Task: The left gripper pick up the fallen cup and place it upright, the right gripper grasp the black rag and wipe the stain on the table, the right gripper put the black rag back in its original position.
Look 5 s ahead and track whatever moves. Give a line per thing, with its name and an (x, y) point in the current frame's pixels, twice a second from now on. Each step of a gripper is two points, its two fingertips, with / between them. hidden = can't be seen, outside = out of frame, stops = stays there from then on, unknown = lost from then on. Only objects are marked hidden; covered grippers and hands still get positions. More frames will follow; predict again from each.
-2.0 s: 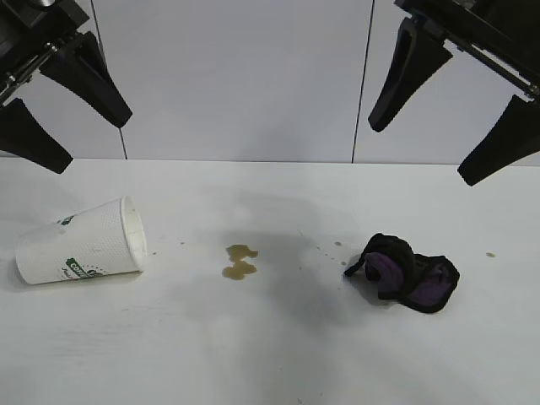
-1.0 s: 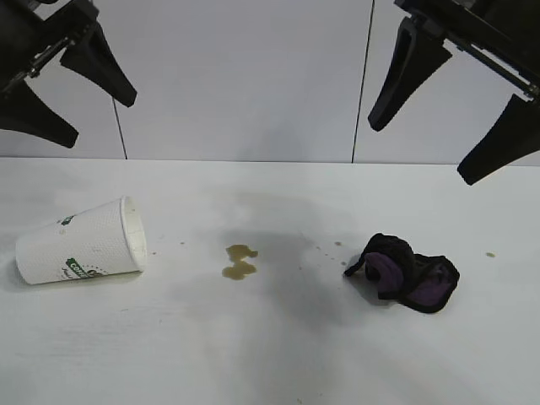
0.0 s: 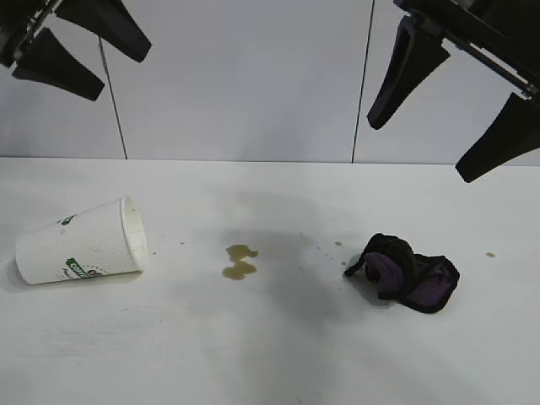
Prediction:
white paper coffee cup: (83, 242) (83, 242) (83, 242) (83, 242) (83, 242) (83, 243) (100, 192) (78, 118) (74, 139) (82, 188) (82, 198)
left gripper: (98, 94)/(145, 54) (113, 149)/(114, 138) (117, 192)/(117, 174) (104, 244)/(108, 211) (111, 258)/(113, 221) (111, 267)/(112, 227) (137, 200)/(130, 173) (116, 101)/(107, 89) (104, 125)/(96, 114) (111, 180)/(102, 164) (111, 194)/(103, 176)
right gripper: (373, 124)/(462, 175) (373, 124)/(462, 175) (373, 124)/(461, 175) (373, 126)/(461, 175) (373, 125)/(460, 174) (373, 124)/(460, 173) (372, 124)/(459, 173) (371, 121)/(457, 170) (371, 120)/(456, 168) (370, 116)/(454, 165) (369, 115)/(454, 163)

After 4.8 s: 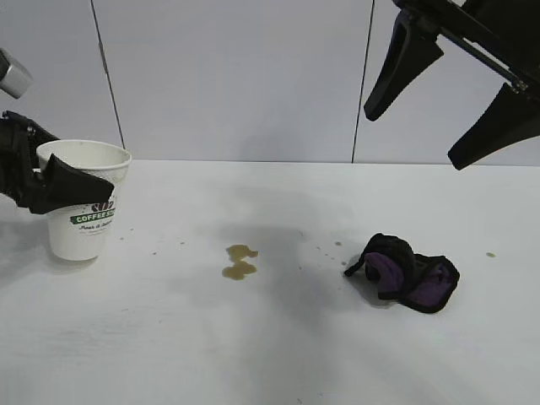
white paper coffee cup: (83, 198) (82, 198) (81, 203) (71, 210) (64, 213) stops
left gripper: (111, 193)/(103, 175) (111, 195)/(102, 176) (107, 199)/(100, 181) (102, 213)/(91, 192) (97, 222)/(85, 199) (93, 218)/(77, 191) (79, 232)/(57, 199) outside outside outside outside

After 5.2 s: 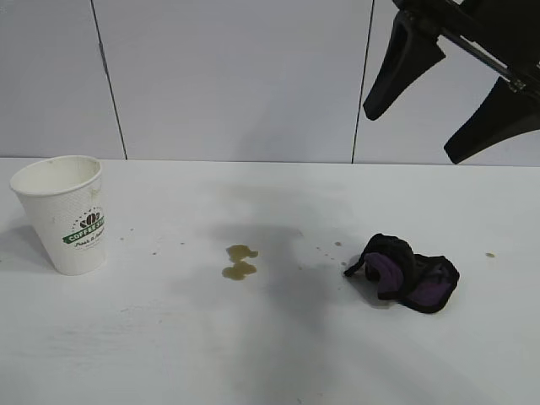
black and purple rag: (406, 273) (406, 273) (406, 273) (406, 273) (408, 273) (413, 272) (408, 247) (354, 161) (235, 157) (209, 239) (246, 247)
right gripper: (369, 115)/(450, 158) (369, 115)/(450, 158) (371, 117)/(452, 159) (403, 176)/(487, 196) (391, 231)/(456, 244) (397, 257)/(437, 264) (396, 252)/(414, 254) (349, 165)/(363, 168) (229, 165)/(244, 168) (202, 246)/(217, 249) (238, 252)/(253, 256)

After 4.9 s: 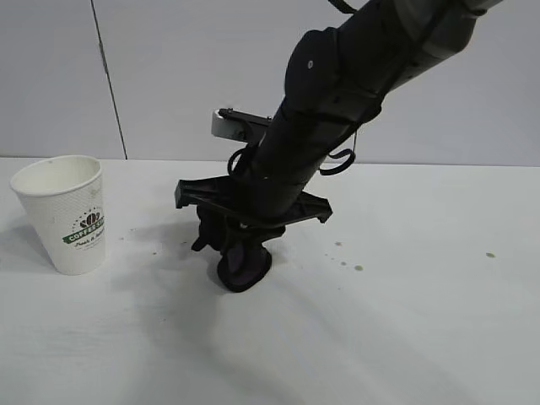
black and purple rag: (234, 246) (309, 252) (253, 262) (225, 261) (253, 240) (309, 238) (238, 231) (221, 234) (257, 227) (313, 216) (334, 235)
right gripper: (226, 251)/(241, 255) (301, 257)/(317, 261) (244, 266)/(260, 269) (214, 271)/(230, 274) (244, 248)/(259, 251) (299, 242)/(317, 245) (229, 237)/(245, 241) (210, 242)/(225, 246) (248, 234)/(264, 237) (309, 217)/(326, 219) (331, 230)/(349, 231)

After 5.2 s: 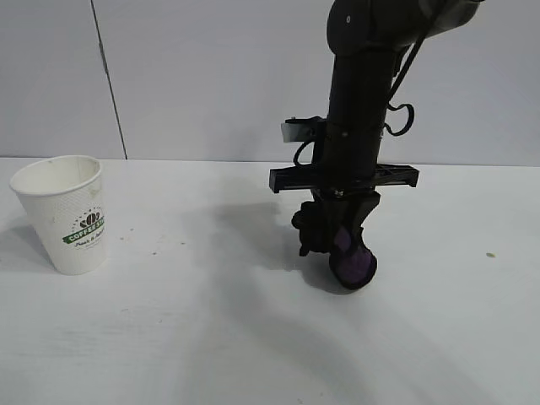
black and purple rag: (337, 245) (370, 233) (352, 240) (281, 240) (345, 231) (254, 235) (291, 247) (298, 256) stops
right gripper: (333, 238)/(352, 238) (369, 232)/(387, 230) (348, 235)/(366, 235) (273, 242)/(291, 243) (341, 232)/(359, 230) (249, 235)/(266, 238) (283, 247)/(301, 248) (273, 249)/(313, 253) (324, 181)/(393, 175) (449, 84)/(525, 65) outside

